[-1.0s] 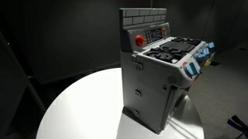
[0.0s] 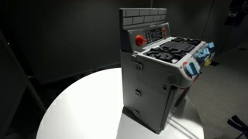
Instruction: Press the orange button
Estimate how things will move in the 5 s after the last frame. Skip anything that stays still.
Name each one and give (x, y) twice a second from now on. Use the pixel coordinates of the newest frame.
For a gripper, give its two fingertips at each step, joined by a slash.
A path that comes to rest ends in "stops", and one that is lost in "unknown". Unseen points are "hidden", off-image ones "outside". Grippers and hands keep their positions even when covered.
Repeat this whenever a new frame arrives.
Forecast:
black robot gripper: (227, 24)/(236, 26) (198, 18)/(209, 19) (184, 23)/(196, 23) (177, 28)/(190, 27) (172, 30)/(185, 29) (168, 31)/(181, 30) (166, 31)/(179, 31) (165, 31)/(178, 31) (166, 30)/(179, 29) (169, 27)/(182, 26) (179, 27)/(192, 25)

